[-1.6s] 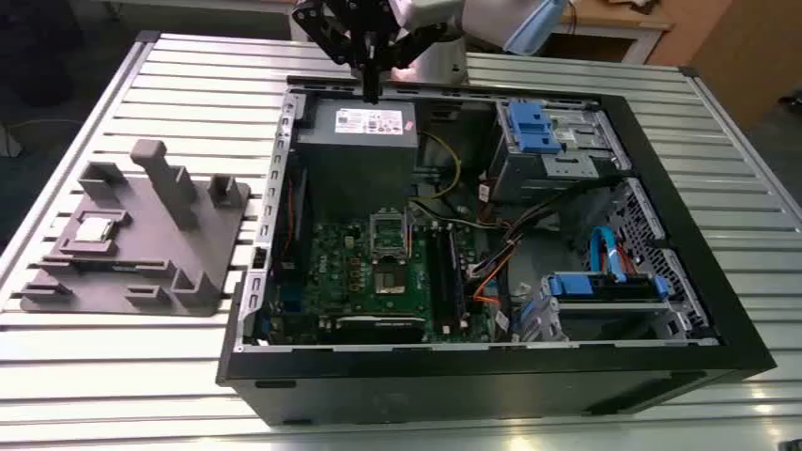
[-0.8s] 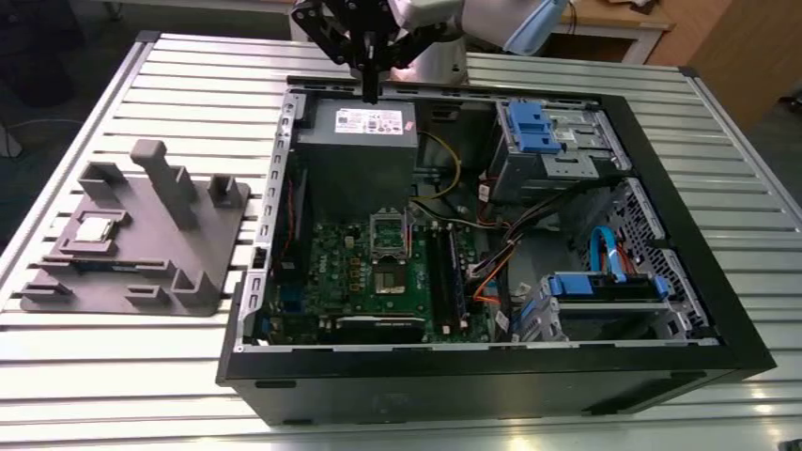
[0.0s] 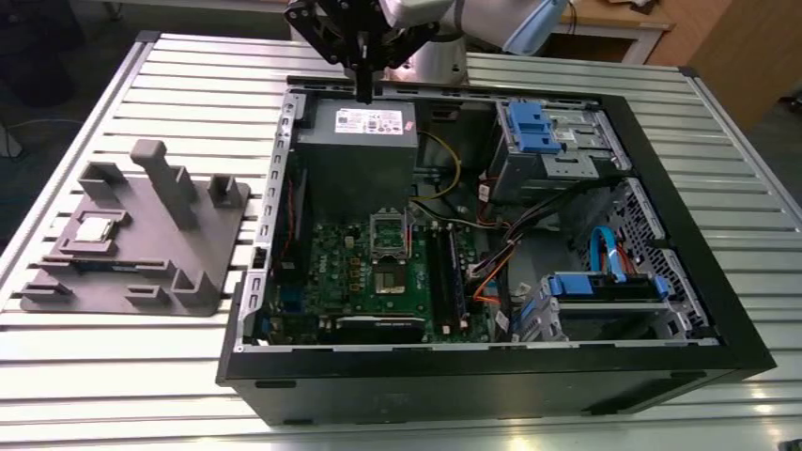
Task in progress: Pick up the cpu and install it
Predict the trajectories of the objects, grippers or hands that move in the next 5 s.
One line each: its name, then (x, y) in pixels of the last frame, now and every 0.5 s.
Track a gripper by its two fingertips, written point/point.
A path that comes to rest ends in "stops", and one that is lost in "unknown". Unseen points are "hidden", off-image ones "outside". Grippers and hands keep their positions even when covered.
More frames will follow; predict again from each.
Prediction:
gripper: (366, 103)/(366, 103) (359, 103)/(359, 103) (351, 103)/(351, 103) (345, 103)/(345, 103) (343, 103)/(343, 103) (343, 103)/(343, 103) (341, 103)/(341, 103) (336, 103)/(335, 103) (329, 103)/(329, 103) (325, 103)/(324, 103) (318, 103)/(318, 103)

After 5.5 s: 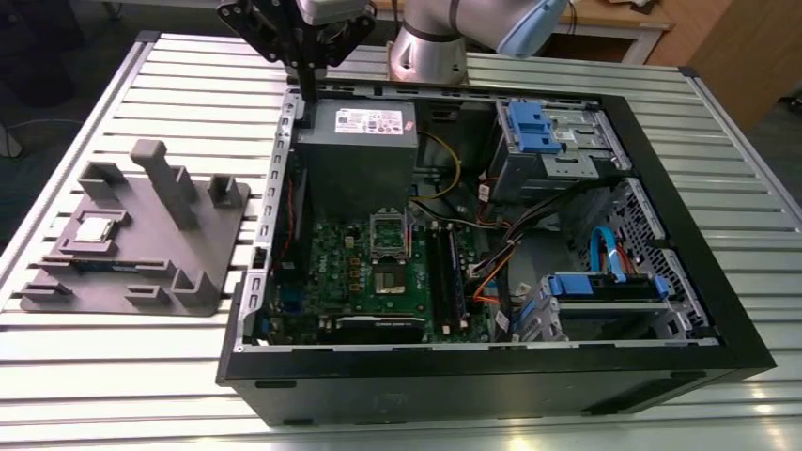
gripper: (313, 103)/(313, 103) (312, 103)/(312, 103) (312, 103)/(312, 103) (312, 103)/(311, 103) (307, 103)/(307, 103) (294, 103)/(294, 103) (277, 103)/(277, 103) (263, 103)/(262, 103) (248, 103)/(248, 103) (229, 104)/(229, 104) (213, 104)/(213, 104)

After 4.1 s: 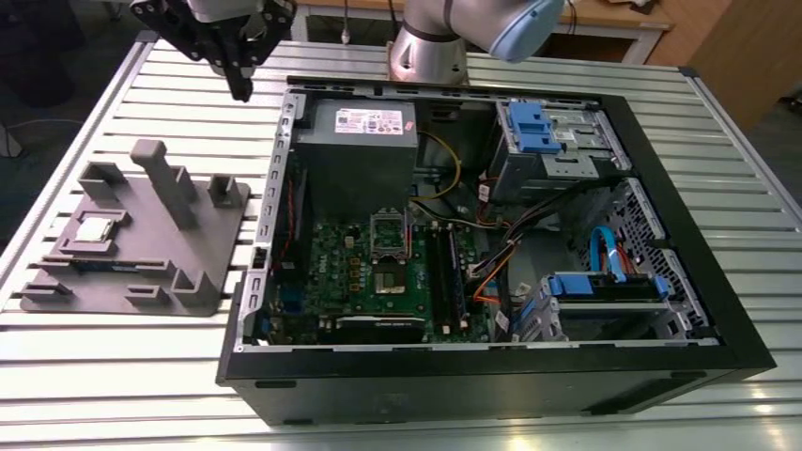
gripper: (245, 103)/(245, 103) (226, 104)/(226, 104) (210, 104)/(210, 104) (197, 104)/(197, 104) (186, 104)/(186, 104) (181, 104)/(181, 104) (181, 104)/(181, 104) (180, 104)/(180, 104) (175, 105)/(174, 105) (165, 105)/(164, 105) (150, 106)/(149, 106)

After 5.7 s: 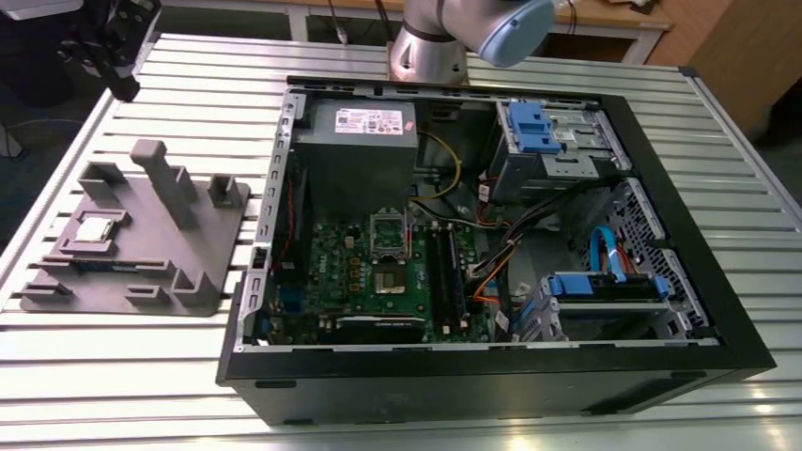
gripper: (130, 107)/(130, 107) (117, 107)/(116, 107) (113, 107)/(113, 107) (112, 107)/(112, 107) (111, 107)/(111, 107) (105, 108)/(105, 108) (97, 110)/(97, 110) (93, 110)/(93, 110) (87, 111)/(87, 111) (83, 111)/(82, 111) (77, 112)/(77, 112)

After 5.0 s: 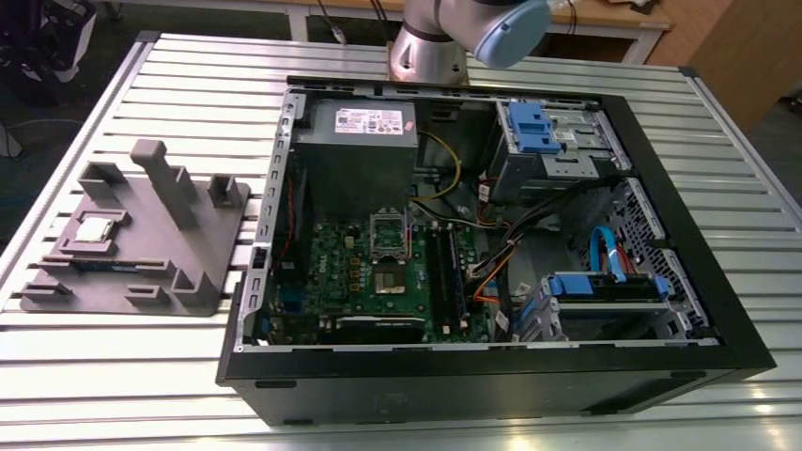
gripper: (77, 112)/(77, 112) (71, 115)/(71, 115) (64, 124)/(64, 124) (59, 133)/(59, 133) (58, 140)/(58, 140) (57, 146)/(56, 146) (57, 153)/(56, 153) (59, 159)/(59, 159) (61, 165)/(61, 165) (61, 173)/(61, 173) (62, 180)/(62, 180)

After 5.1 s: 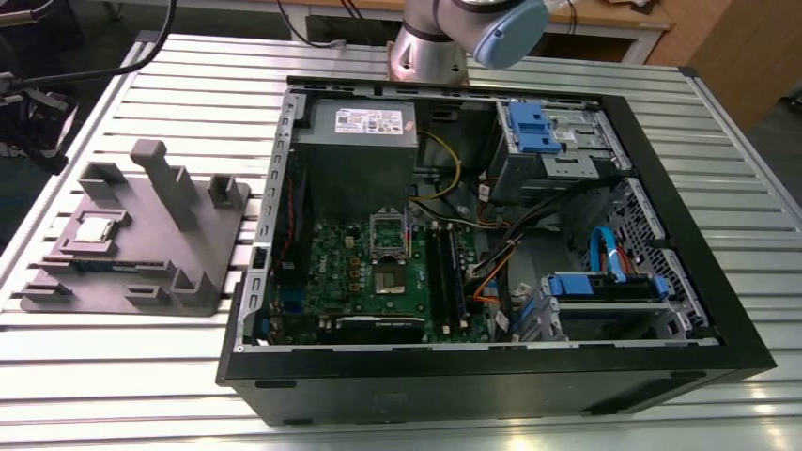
gripper: (63, 182)/(63, 182) (65, 189)/(65, 189) (67, 197)/(67, 197) (70, 205)/(70, 205) (74, 211)/(73, 211) (76, 215)/(76, 215) (78, 216)/(77, 216) stops

